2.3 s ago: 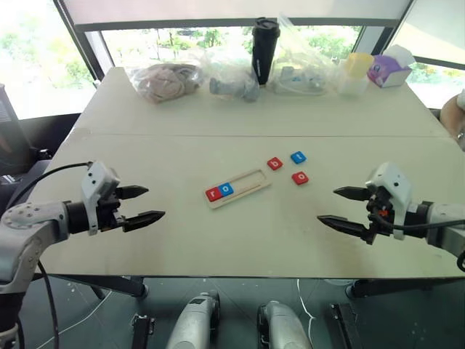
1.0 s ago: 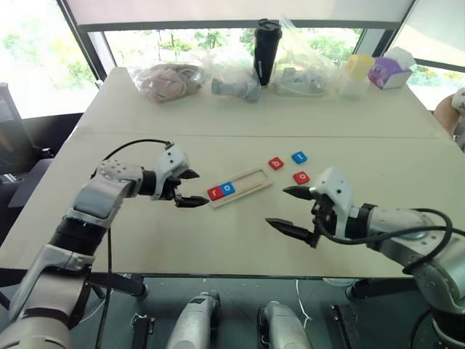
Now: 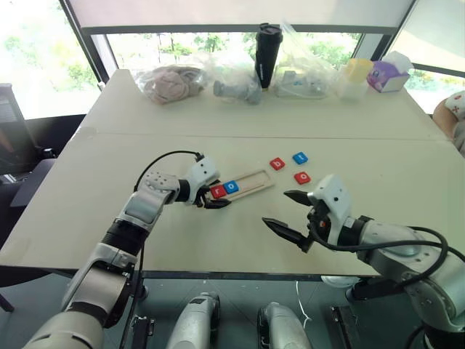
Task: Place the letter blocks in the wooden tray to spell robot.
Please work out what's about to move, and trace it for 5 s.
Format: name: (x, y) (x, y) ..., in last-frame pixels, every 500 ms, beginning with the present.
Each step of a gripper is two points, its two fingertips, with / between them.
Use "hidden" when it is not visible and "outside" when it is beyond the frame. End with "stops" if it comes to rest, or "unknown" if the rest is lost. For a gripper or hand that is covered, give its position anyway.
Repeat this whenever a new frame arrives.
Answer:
wooden tray: (241, 187) (237, 204) (233, 217) (231, 217) stops
red letter r block: (218, 191) (213, 203) (208, 213) (205, 213) stops
blue letter o block: (231, 187) (228, 202) (223, 213) (221, 213) stops
red letter b block: (278, 164) (278, 164) (275, 163) (272, 162) (271, 162) (276, 160) (299, 191) (294, 209) (287, 212) stops
red letter o block: (302, 178) (302, 178) (300, 177) (296, 175) hidden (295, 176) stops
blue letter t block: (300, 158) (300, 158) (298, 157) (294, 156) hidden hidden (290, 155) stops
left gripper: (221, 182)/(232, 201) (218, 193)/(223, 217) (211, 192)/(213, 220) (189, 173)/(199, 201) (171, 168)/(190, 191) (176, 167)/(195, 190) (203, 173)/(219, 201) (209, 180)/(222, 209) (201, 182)/(213, 213) (194, 198)/(202, 231) (190, 207)/(196, 241)
right gripper: (283, 193)/(262, 218) (292, 191)/(271, 215) (299, 179)/(276, 200) (290, 157)/(269, 175) (275, 151)/(261, 168) (275, 152)/(268, 163) (300, 186)/(292, 192) (299, 205)/(287, 207) (320, 180)/(292, 191) (305, 193)/(288, 213) (292, 201)/(284, 222)

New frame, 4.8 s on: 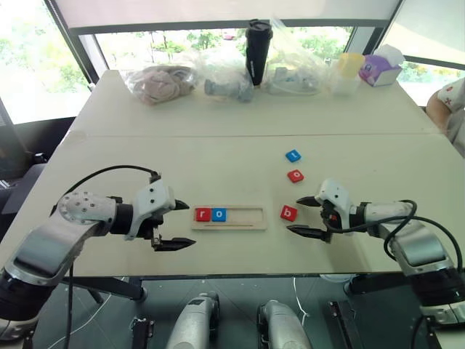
red letter b block: (288, 213) (283, 207) (241, 211) (233, 216) stops
red letter o block: (295, 176) (294, 175) (295, 176) (294, 175) (294, 175) (296, 176) (299, 184) (301, 193) (294, 206) (291, 214) (291, 213)
left gripper: (190, 207)/(196, 241) (189, 206)/(195, 240) (180, 205)/(188, 237) (182, 207)/(192, 239) (184, 204)/(195, 236) (192, 177)/(206, 208) (205, 178)/(217, 210) (218, 179)/(227, 212) (222, 187)/(228, 221) (215, 199)/(219, 233) (215, 201)/(219, 239)
right gripper: (296, 201)/(286, 227) (286, 201)/(281, 214) (243, 203)/(240, 219) (235, 207)/(234, 224) (240, 191)/(236, 215) (291, 141)/(270, 159) (297, 161)/(280, 174) (302, 181)/(290, 189) (301, 195)/(287, 201) (316, 169)/(288, 182) (296, 199)/(291, 226)

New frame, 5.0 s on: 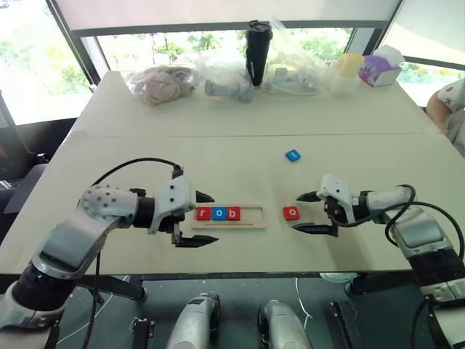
red letter o block: (291, 213) (280, 213) (263, 213) (246, 212) (248, 213) (249, 213) (246, 213) stops
blue letter t block: (293, 156) (295, 155) (294, 155) (294, 155) (294, 155) (294, 155) (288, 155) (285, 155) (281, 156) stops
left gripper: (215, 201)/(219, 239) (206, 199)/(211, 235) (197, 196)/(204, 231) (189, 193)/(197, 227) (197, 174)/(209, 206) (206, 151)/(222, 182) (212, 151)/(228, 181) (212, 156)/(228, 185) (212, 161)/(228, 190) stops
right gripper: (296, 199)/(291, 226) (281, 201)/(278, 226) (263, 203)/(261, 223) (246, 205)/(243, 221) (266, 180)/(258, 194) (291, 148)/(276, 161) (285, 150)/(276, 164) (283, 150)/(276, 166) (280, 151)/(276, 169) (280, 150)/(273, 155) (278, 150)/(273, 159)

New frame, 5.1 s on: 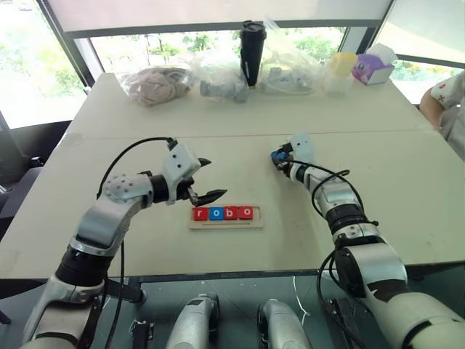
blue letter t block: (278, 156) (293, 165) (295, 205) (283, 217) (284, 217) (287, 217) (288, 216) (280, 202) (283, 182) (288, 201) (276, 254)
left gripper: (211, 161)/(227, 190) (211, 174)/(223, 204) (213, 185)/(220, 219) (215, 183)/(221, 216) (212, 191)/(217, 225) (214, 194)/(220, 229) (221, 196)/(230, 230) (221, 196)/(230, 231) (217, 193)/(225, 227) (213, 187)/(219, 221) (210, 188)/(216, 221)
right gripper: (278, 151)/(272, 159) (294, 162)/(290, 168) (305, 194)/(306, 210) (329, 200)/(333, 213) (312, 192)/(302, 215) (290, 202)/(278, 226) (283, 204)/(274, 229) (279, 194)/(269, 209) (286, 178)/(274, 185) (312, 176)/(293, 182) (329, 199)/(305, 213)

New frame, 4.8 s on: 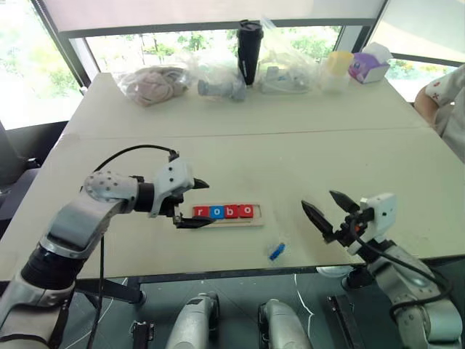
blue letter t block: (277, 252) (275, 257) (275, 257) (275, 257) (275, 257) (276, 253) (277, 248) (280, 243) (280, 242) (278, 241) (280, 207)
left gripper: (210, 186)/(216, 220) (211, 190)/(217, 223) (207, 200)/(213, 234) (204, 216)/(206, 256) (206, 215)/(208, 255) (205, 214)/(207, 254) (204, 214)/(206, 254) (203, 214)/(204, 253) (201, 213)/(201, 252) (205, 213)/(206, 253) (201, 210)/(201, 249)
right gripper: (330, 191)/(302, 201) (328, 210)/(310, 232) (299, 239)/(298, 281) (262, 270)/(262, 313) (278, 254)/(271, 289) (278, 251)/(271, 284) (275, 256)/(269, 291) (285, 241)/(270, 270) (288, 235)/(264, 257) (284, 239)/(273, 249) (289, 203)/(280, 216)

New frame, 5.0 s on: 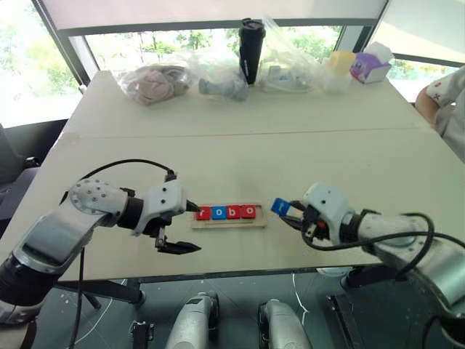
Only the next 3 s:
red letter r block: (203, 213) (203, 213) (203, 213) (202, 213) (201, 213) (205, 224) (209, 234)
blue letter o block: (219, 212) (219, 212) (219, 212) (218, 212) (217, 212) (219, 219) (221, 226)
blue letter t block: (280, 207) (273, 209) (264, 210) (264, 209) (258, 210) (256, 207) (254, 205)
right gripper: (289, 203)/(280, 216) (278, 202)/(275, 217) (269, 202)/(268, 217) (269, 201)/(269, 216) (262, 201)/(262, 217) (257, 195)/(257, 215) (252, 188)/(252, 214)

